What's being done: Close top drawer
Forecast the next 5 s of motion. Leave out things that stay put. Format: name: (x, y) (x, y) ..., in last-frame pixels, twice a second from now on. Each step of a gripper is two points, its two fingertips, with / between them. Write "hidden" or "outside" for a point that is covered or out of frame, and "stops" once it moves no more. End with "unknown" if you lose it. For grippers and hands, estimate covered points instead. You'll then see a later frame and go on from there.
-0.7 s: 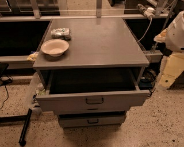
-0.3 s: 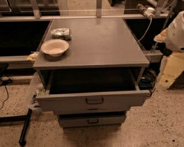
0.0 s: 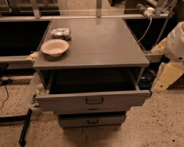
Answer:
grey top drawer: (93, 90) (93, 90) (93, 90) (93, 90) (93, 90) (93, 90) (93, 90) (93, 90) (93, 88) (92, 85) (92, 81)
robot gripper with yellow fingers: (151, 51)/(153, 91) (140, 85)/(140, 100) (129, 107)/(130, 110) (125, 112)/(126, 116) (124, 114)/(125, 117) (121, 111)/(121, 114) (116, 107)/(117, 110) (115, 101)/(116, 104) (114, 96)/(115, 99) (114, 91)/(114, 94) (112, 84)/(112, 87)

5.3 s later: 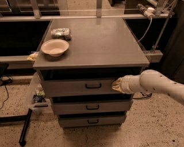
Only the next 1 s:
robot gripper with yellow fingers: (112, 84)/(112, 87) (112, 87)/(113, 90) (114, 92)/(115, 95)

